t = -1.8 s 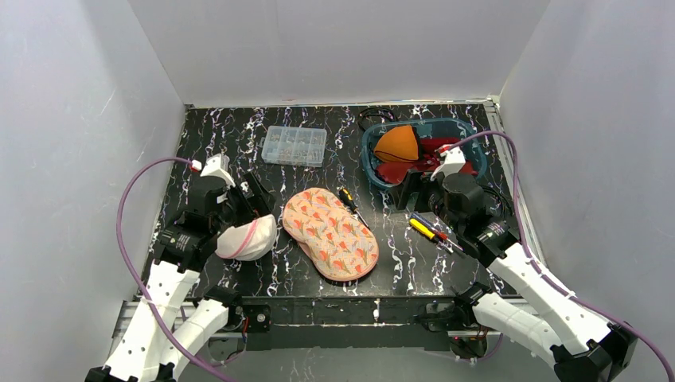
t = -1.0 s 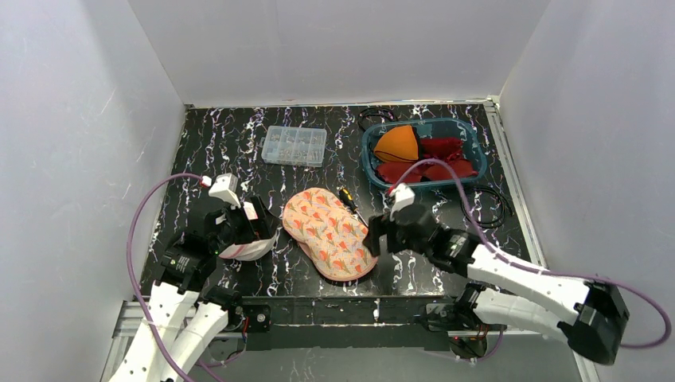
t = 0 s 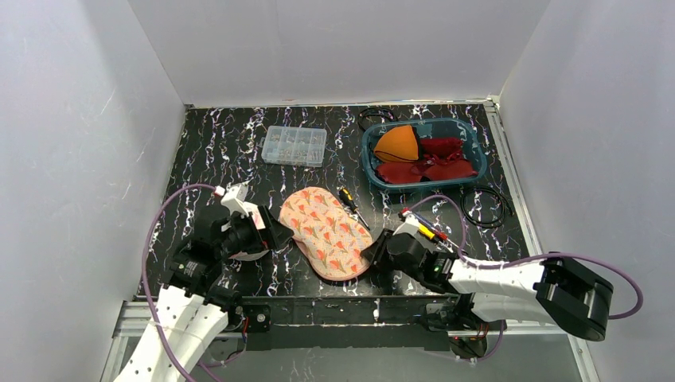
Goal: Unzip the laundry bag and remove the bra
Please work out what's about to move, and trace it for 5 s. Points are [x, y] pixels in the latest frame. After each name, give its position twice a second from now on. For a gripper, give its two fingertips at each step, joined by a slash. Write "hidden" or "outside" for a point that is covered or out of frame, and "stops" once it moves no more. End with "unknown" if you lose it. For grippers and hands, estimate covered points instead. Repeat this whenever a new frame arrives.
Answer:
peach floral laundry bag: [328, 234] [344, 234] [345, 235] [344, 234] [343, 232] [330, 244] [329, 245] [328, 245] [333, 250] [346, 258] [339, 256]
robot's left gripper: [270, 235]/[293, 231] [284, 247]/[306, 241] [296, 252]/[320, 248] [292, 254]/[316, 250] [286, 259]/[309, 256] [287, 259]/[312, 256] [278, 257]/[302, 254] [274, 261]/[298, 259] [277, 262]/[301, 259] [300, 262]/[324, 262] [297, 279]/[326, 277]
robot's right gripper: [362, 252]/[368, 253] [384, 248]/[386, 248] [371, 253]/[391, 259] [376, 223]/[401, 226] [371, 236]/[387, 236] [343, 264]/[366, 262] [351, 221]/[373, 219] [340, 225]/[354, 225] [356, 231]/[356, 231] [372, 250]/[372, 250] [359, 246]/[362, 249]

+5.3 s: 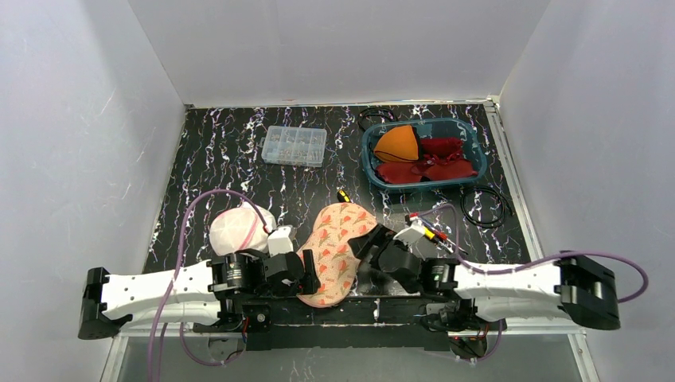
peach floral laundry bag: [335, 254] [335, 254] [337, 254] [343, 254] [345, 250] [339, 245] [337, 241] [340, 241] [339, 239] [337, 229] [335, 228]
robot's left gripper: [289, 284]/[319, 283] [285, 285]/[313, 285] [292, 292]/[320, 295] [298, 284]/[323, 286] [296, 258]/[320, 256] [293, 225]/[321, 221] [275, 244]/[306, 239] [308, 271]/[336, 271] [298, 265]/[325, 261] [290, 237]/[317, 230] [286, 244]/[313, 237]
robot's right gripper: [351, 239]/[371, 248] [370, 219]/[392, 224] [362, 221]/[373, 223] [380, 233]/[386, 234] [383, 254]/[390, 256] [361, 263]/[381, 266] [376, 240]/[400, 242] [377, 229]/[393, 232] [369, 252]/[384, 254] [357, 255]/[380, 255] [375, 238]/[401, 239]

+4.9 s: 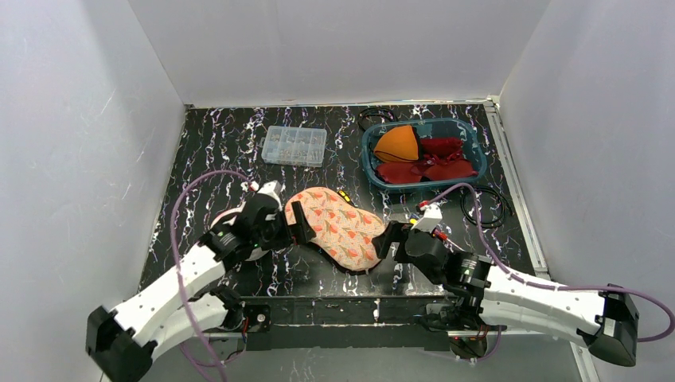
peach floral laundry bag: [335, 228] [335, 228] [335, 228] [332, 227] [328, 225] [324, 227] [324, 229] [320, 227] [310, 219] [298, 212] [304, 214]
robot's left gripper: [286, 239]/[315, 233] [302, 266]/[324, 258] [311, 267]/[333, 255] [313, 264]/[333, 252] [317, 262]/[334, 248] [323, 259]/[337, 245] [326, 256]/[333, 247] [322, 255]/[326, 252] [311, 233]/[315, 231] [294, 227]/[298, 224] [296, 224]/[300, 220]
robot's right gripper: [374, 239]/[399, 240] [369, 253]/[391, 255] [370, 250]/[385, 258] [370, 250]/[373, 253] [366, 250]/[367, 250] [359, 252]/[359, 252] [359, 251]/[360, 252] [356, 256]/[375, 260] [371, 250]/[392, 246] [336, 249]/[353, 241] [323, 246]/[334, 238]

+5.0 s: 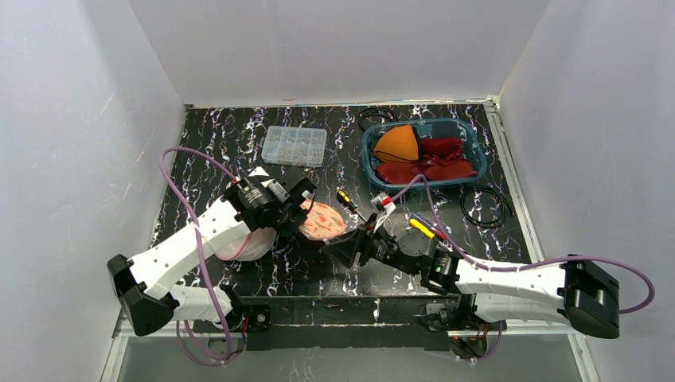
robot's right gripper: [323, 246]/[334, 238] [326, 249]/[339, 239] [328, 244]/[339, 236] [327, 241]/[337, 234] [327, 239]/[334, 234] [323, 238]/[331, 234] [323, 237]/[332, 231] [321, 233]/[329, 229] [322, 233]/[329, 229] [325, 230]/[327, 229] [329, 230]/[329, 230]

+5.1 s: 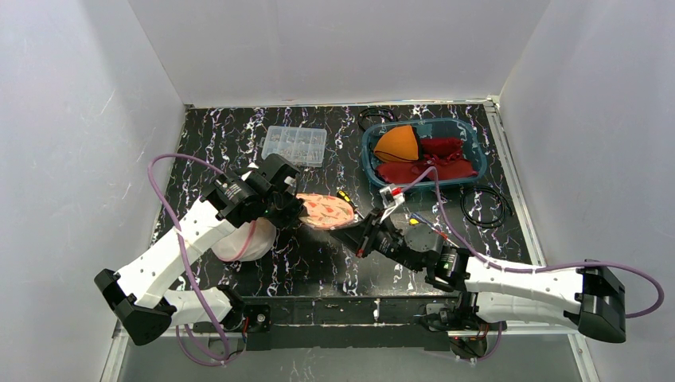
peach floral laundry bag: [315, 209] [325, 209] [340, 213] [337, 223] [330, 225] [329, 226] [329, 226] [338, 223] stops
robot's left gripper: [302, 218]/[305, 214] [315, 218]/[318, 214] [322, 235]/[344, 228] [308, 261]/[331, 249] [314, 274]/[330, 260] [315, 267]/[321, 261] [315, 265]/[317, 263] [318, 260]/[320, 258] [327, 250]/[330, 249] [295, 266]/[318, 257] [300, 274]/[318, 261]
robot's right gripper: [332, 230]/[332, 230] [351, 231]/[351, 231] [365, 250]/[365, 250] [354, 266]/[354, 266] [327, 275]/[327, 275] [324, 275]/[324, 275] [331, 274]/[331, 274] [352, 269]/[352, 269] [356, 274]/[356, 274] [330, 271]/[330, 271] [319, 274]/[319, 274]

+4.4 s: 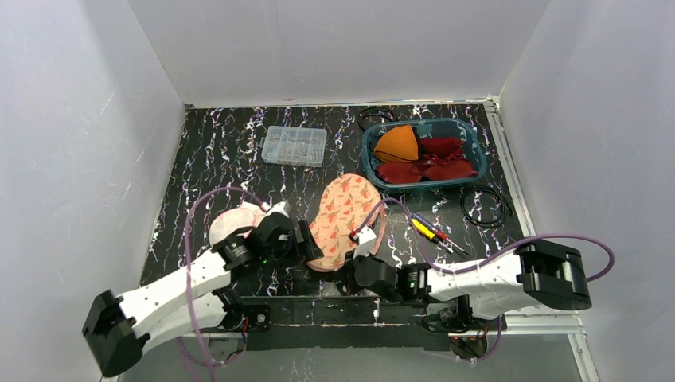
peach floral laundry bag: [344, 223] [341, 224] [339, 225] [341, 226] [343, 227] [342, 230] [342, 232] [343, 235] [347, 237] stops
robot's left gripper: [299, 260]/[322, 253] [299, 274]/[318, 262] [305, 265]/[312, 260] [309, 256]/[311, 255] [309, 253]/[311, 252] [313, 249]/[318, 248] [297, 267]/[317, 257] [300, 267]/[315, 258] [307, 256]/[308, 254] stops
robot's right gripper: [336, 272]/[336, 272] [320, 274]/[320, 274] [318, 275]/[318, 275] [327, 269]/[327, 269] [349, 266]/[349, 266] [349, 271]/[349, 271] [330, 272]/[330, 272] [316, 272]/[316, 272] [320, 270]/[320, 270] [334, 268]/[334, 268] [348, 266]/[348, 266]

